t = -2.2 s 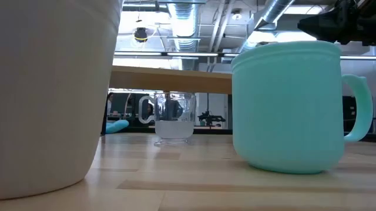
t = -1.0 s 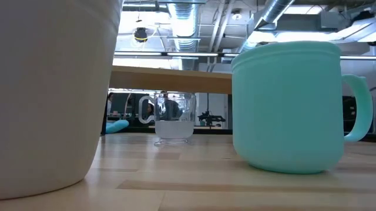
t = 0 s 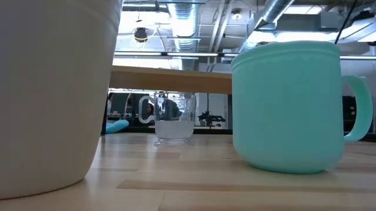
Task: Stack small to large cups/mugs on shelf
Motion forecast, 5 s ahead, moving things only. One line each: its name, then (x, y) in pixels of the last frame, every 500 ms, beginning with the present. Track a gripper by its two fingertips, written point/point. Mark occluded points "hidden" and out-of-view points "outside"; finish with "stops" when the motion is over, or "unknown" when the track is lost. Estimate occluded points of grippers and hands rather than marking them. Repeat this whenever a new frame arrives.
black cup: hidden hidden hidden hidden hidden hidden (133, 24) (165, 13) (192, 4) (200, 3) (203, 3)

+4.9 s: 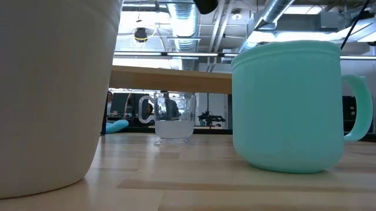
black cup: (204, 3) (195, 4) (184, 4) (170, 3) hidden hidden hidden hidden hidden hidden hidden

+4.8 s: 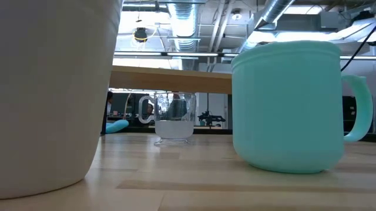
right gripper: outside outside outside outside outside (240, 41)/(246, 40) (237, 44)/(243, 43) (234, 47)/(240, 46) (233, 47)/(240, 47) (227, 32)/(234, 36) outside

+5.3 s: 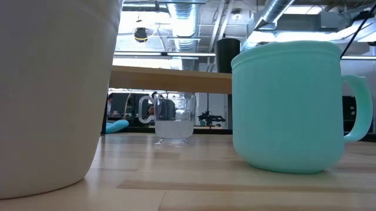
tall beige cup: (50, 91) (50, 91) (50, 91) (47, 90) (102, 49) (167, 3) hidden hidden hidden hidden hidden

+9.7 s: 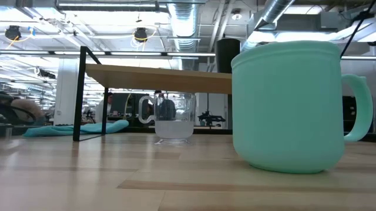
tall beige cup: hidden hidden hidden (264, 15) (251, 20) (246, 6) (247, 25) (248, 43) (249, 48) (247, 51) (244, 52)
right gripper: outside outside outside outside (244, 22)/(264, 30) outside outside (241, 42)/(254, 49) (242, 49)/(255, 54) (242, 52)/(253, 57) (241, 55)/(251, 59)

